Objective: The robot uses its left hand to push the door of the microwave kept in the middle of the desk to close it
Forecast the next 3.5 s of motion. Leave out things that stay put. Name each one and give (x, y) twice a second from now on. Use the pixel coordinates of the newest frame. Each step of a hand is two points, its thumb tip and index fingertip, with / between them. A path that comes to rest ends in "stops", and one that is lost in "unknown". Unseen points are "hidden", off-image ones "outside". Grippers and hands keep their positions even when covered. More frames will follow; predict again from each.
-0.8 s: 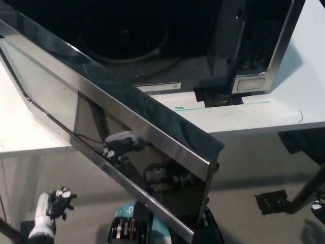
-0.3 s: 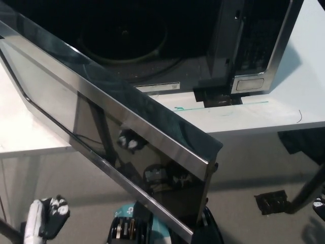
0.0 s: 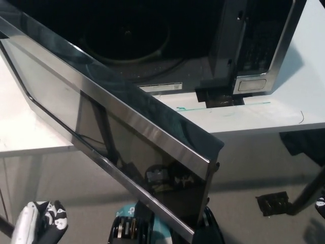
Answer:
microwave door with steel frame: (108, 118) (108, 118) (113, 107) (123, 74) (130, 48) (122, 49) stops
left robot hand: (57, 202)/(48, 219) (101, 148)/(89, 165) (132, 121)/(120, 139) (136, 89)/(126, 105) (142, 54)/(133, 65) (141, 61)/(132, 76) (110, 120)/(102, 137) (83, 184)/(75, 202)

